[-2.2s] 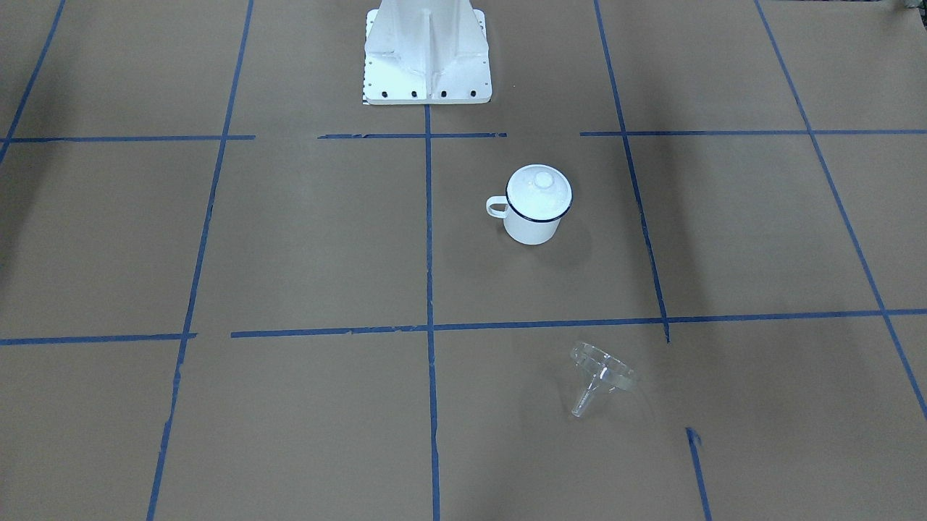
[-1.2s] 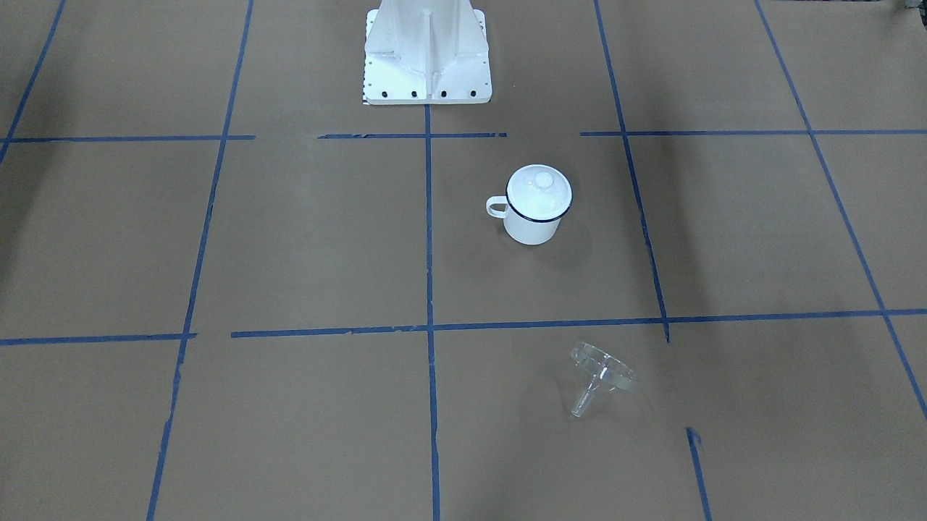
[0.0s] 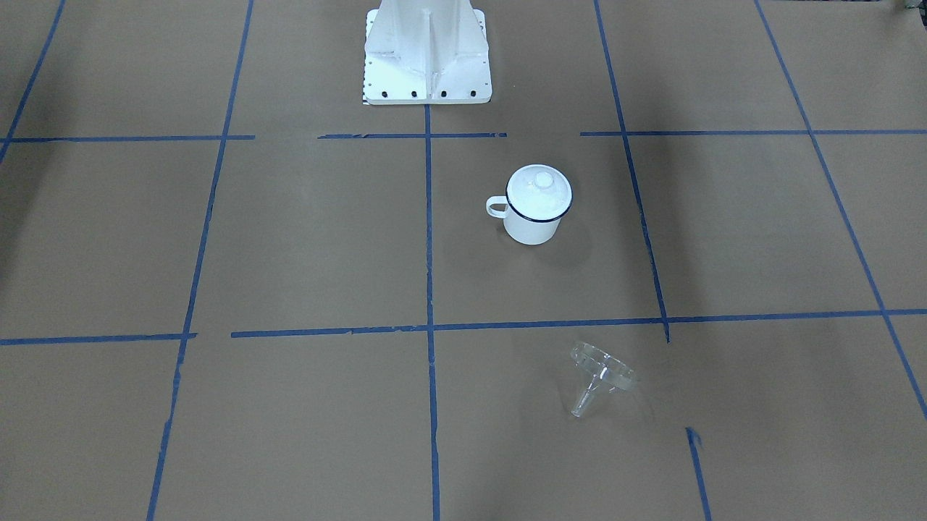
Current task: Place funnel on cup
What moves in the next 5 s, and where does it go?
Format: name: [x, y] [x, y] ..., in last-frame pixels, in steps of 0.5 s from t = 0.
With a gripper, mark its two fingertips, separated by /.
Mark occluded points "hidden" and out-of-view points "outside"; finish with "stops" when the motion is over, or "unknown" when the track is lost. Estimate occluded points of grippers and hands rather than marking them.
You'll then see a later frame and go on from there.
white round lid: [539, 190] [539, 190] [539, 190] [539, 190] [539, 190] [539, 190] [539, 190] [540, 189] [546, 185] [552, 181] [580, 165]
robot's left gripper: outside outside/[883, 182] [748, 198]/[706, 201] [640, 186]/[592, 199] [590, 174]/[544, 188] [571, 170]/[528, 184] [561, 172]/[523, 185] [556, 175]/[524, 185] [552, 180]/[531, 187] [562, 169]/[544, 175] [591, 149]/[573, 155]

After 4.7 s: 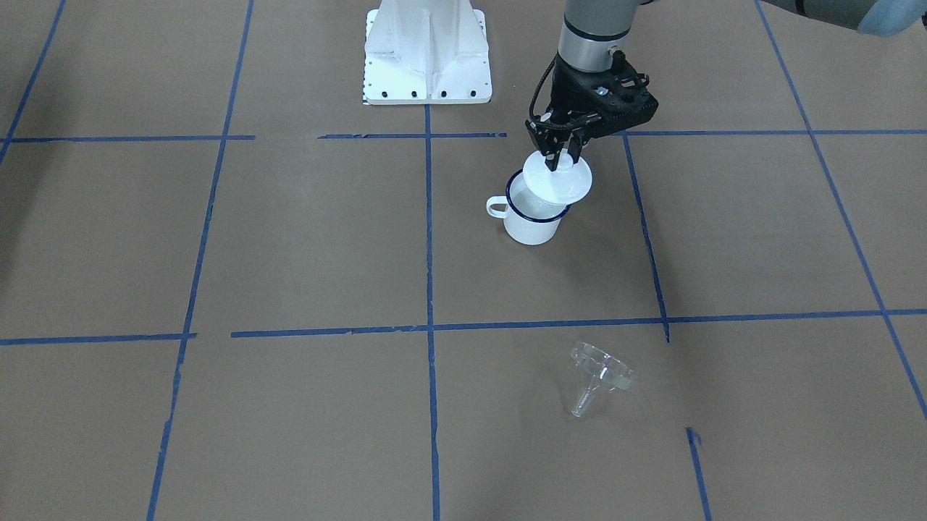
white round lid: [558, 177] [589, 159] [598, 155] [601, 158] [602, 166] stops
robot's left gripper: [570, 163]/[551, 169] [603, 143]/[585, 149] [614, 139]/[600, 145] [615, 149]/[601, 155] [613, 157]/[599, 163] [621, 154]/[592, 164] [661, 155]/[624, 170] [672, 190]/[637, 209] [629, 284]/[616, 308] [630, 344]/[633, 365] [614, 352]/[616, 371]

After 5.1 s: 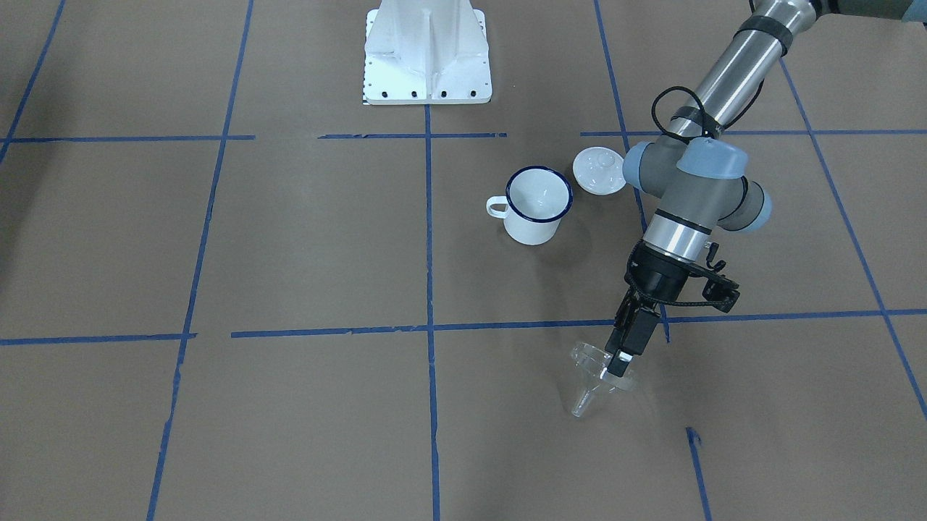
clear funnel: [598, 375] [598, 375] [582, 344] [564, 310] [555, 270] [546, 230] [539, 199] [537, 195] stops
robot's left gripper: [611, 354]/[613, 374] [604, 370]/[606, 384] [600, 384]/[601, 385] [563, 324]/[563, 325] [558, 231]/[557, 233] [548, 206]/[547, 208] [527, 198]/[526, 200] [528, 200]/[526, 201] [523, 206]/[521, 208] stops

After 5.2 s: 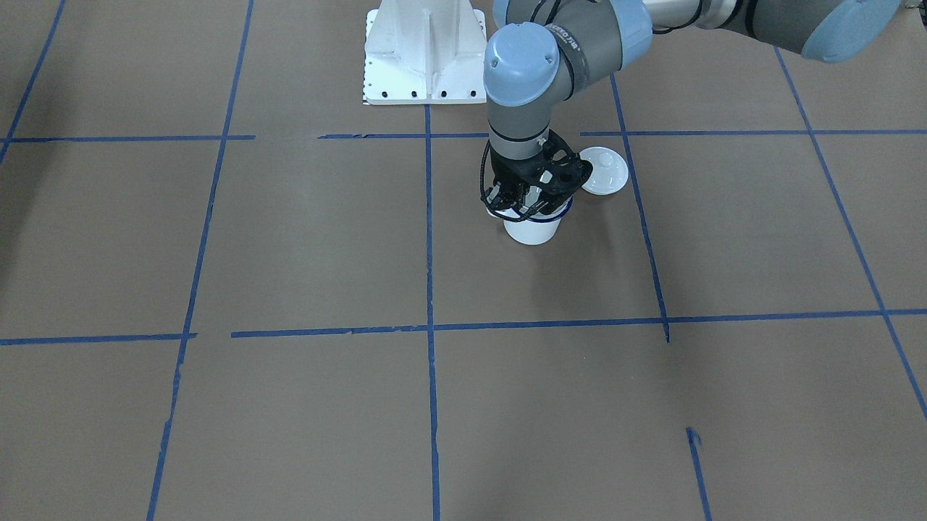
robot's left gripper: [518, 206]/[516, 207] [519, 208]/[518, 209] [526, 203]/[511, 215] [544, 187]/[503, 218] [655, 196]/[602, 213] [853, 205]/[796, 207] outside/[925, 168] outside outside outside outside

